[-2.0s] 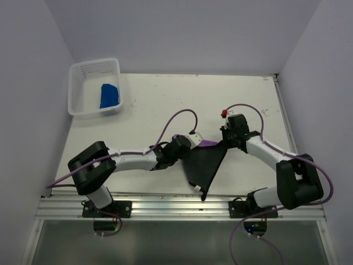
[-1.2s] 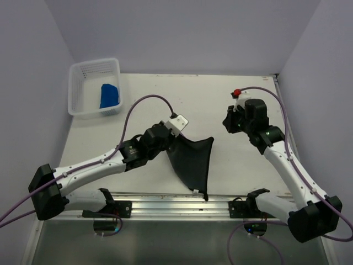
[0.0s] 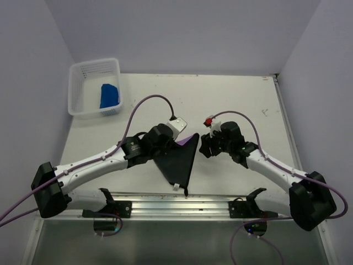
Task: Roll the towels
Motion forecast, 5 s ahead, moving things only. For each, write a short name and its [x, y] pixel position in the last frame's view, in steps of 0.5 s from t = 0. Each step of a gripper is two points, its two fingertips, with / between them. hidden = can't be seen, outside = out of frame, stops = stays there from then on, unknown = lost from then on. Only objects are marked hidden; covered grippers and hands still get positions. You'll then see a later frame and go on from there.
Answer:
purple and black towel: [177, 158] [177, 158] [177, 158] [176, 158] [181, 148] [186, 138] [187, 144] [184, 143] [183, 147] [182, 151] [182, 153]
robot's left gripper: [166, 140]/[166, 140] [160, 141]/[160, 141] [160, 140]/[160, 140] [159, 137]/[159, 137] [159, 130]/[159, 130] [151, 117]/[151, 117] [153, 126]/[153, 126] [155, 121]/[155, 121] [157, 127]/[157, 127] [154, 139]/[154, 139] [156, 143]/[156, 143]
robot's right gripper: [200, 150]/[207, 145] [195, 139]/[202, 135] [192, 135]/[198, 131] [196, 135]/[196, 135] [198, 118]/[198, 118] [209, 116]/[209, 116] [211, 127]/[211, 127] [211, 122]/[211, 122] [210, 131]/[210, 131] [208, 143]/[208, 143] [209, 152]/[209, 152]

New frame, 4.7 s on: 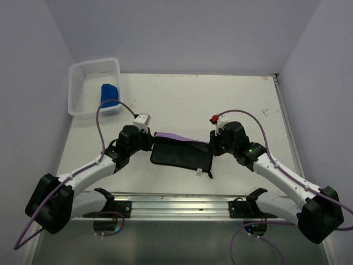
purple and black towel: [182, 152] [183, 154] [183, 155] [184, 156] [184, 156] [184, 156] [184, 156] [185, 156] [185, 156] [187, 156] [196, 156]
robot's left gripper: [155, 140]/[155, 140] [153, 147]/[153, 147] [155, 152]/[155, 152] [154, 151]/[155, 152] [151, 149]/[156, 151] [152, 152]/[158, 153] [159, 150]/[163, 151] [160, 153]/[163, 154] stops
robot's right gripper: [208, 146]/[208, 146] [209, 154]/[209, 154] [209, 159]/[209, 159] [210, 159]/[213, 158] [210, 158]/[214, 157] [212, 157]/[218, 158] [212, 158]/[217, 159] [213, 162]/[217, 163] [211, 160]/[214, 160] [215, 161]/[215, 161] [224, 153]/[224, 153]

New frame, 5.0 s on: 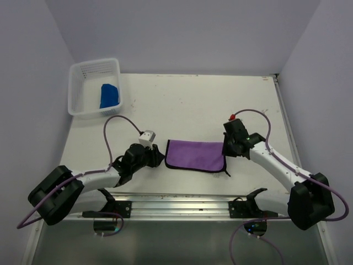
purple and black towel: [196, 156] [194, 152] [187, 153] [184, 153] [181, 153] stops
robot's left gripper: [159, 155]/[164, 156] [164, 152]/[167, 153] [165, 153]/[167, 153] [164, 155]/[166, 155] [164, 154]/[167, 155] [164, 154]/[166, 155] [164, 154]/[166, 155] [162, 155]/[165, 155] [156, 150]/[160, 151] [162, 147]/[166, 148] [168, 149]/[171, 150]
robot's right gripper: [224, 153]/[224, 153] [218, 142]/[218, 142] [201, 142]/[201, 142] [183, 143]/[183, 143] [171, 146]/[171, 146] [168, 149]/[168, 149] [165, 149]/[169, 149] [171, 140]/[172, 140] [182, 144]/[182, 144] [183, 149]/[183, 149] [183, 151]/[183, 151]

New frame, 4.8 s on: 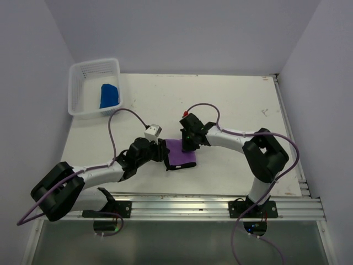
robot's left gripper: [165, 149]/[169, 150] [168, 155]/[169, 155] [168, 156]/[168, 156] [167, 156]/[167, 156] [167, 157]/[167, 157] stops
robot's right gripper: [183, 150]/[183, 150] [183, 151]/[183, 151] [183, 140]/[183, 140] [185, 137]/[187, 137] [187, 139]/[188, 139] [186, 135]/[188, 136] [177, 137]/[178, 137] [169, 141]/[170, 141] [167, 141]/[169, 141] [168, 130]/[168, 130] [166, 145]/[166, 145]

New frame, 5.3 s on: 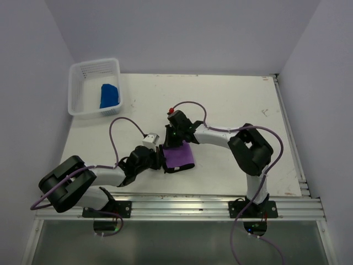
purple and black towel: [178, 156] [177, 156] [176, 156] [176, 156] [176, 156] [176, 156] [176, 156] [177, 156] [182, 156] [188, 155] [190, 155]
robot's left gripper: [165, 158]/[165, 158] [164, 158]/[164, 158] [164, 158]/[164, 158] [163, 158]/[163, 158] [164, 156]/[164, 156] [172, 164]/[172, 164] [172, 171]/[172, 171] [172, 171]/[172, 171] [172, 168]/[172, 168] [185, 160]/[185, 160] [197, 154]/[197, 154]
robot's right gripper: [164, 147]/[164, 147] [162, 144]/[163, 144] [174, 130]/[178, 130] [191, 156]/[196, 156] [187, 158]/[193, 158] [187, 161]/[193, 161] [188, 162]/[194, 162] [190, 163]/[191, 163] [196, 161]/[196, 161] [203, 159]/[204, 158] [203, 157]/[203, 157]

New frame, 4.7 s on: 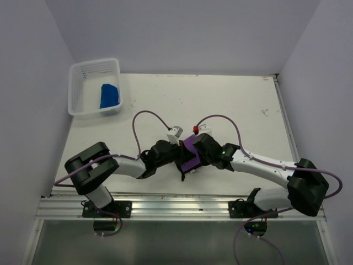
purple and black towel: [190, 155] [190, 156] [186, 157] [184, 156] [182, 156] [180, 155] [176, 155] [174, 155] stops
robot's left gripper: [195, 155]/[195, 155] [197, 154]/[197, 154] [191, 153]/[191, 153] [190, 155]/[190, 155] [189, 155]/[189, 155] [186, 156]/[186, 156] [181, 151]/[181, 151] [184, 151]/[184, 151] [184, 149]/[188, 150] stops
robot's right gripper: [203, 157]/[203, 157] [203, 159]/[204, 159] [198, 160]/[198, 160] [194, 162]/[195, 161] [186, 161]/[186, 161] [182, 163]/[182, 162] [177, 162]/[177, 162] stops

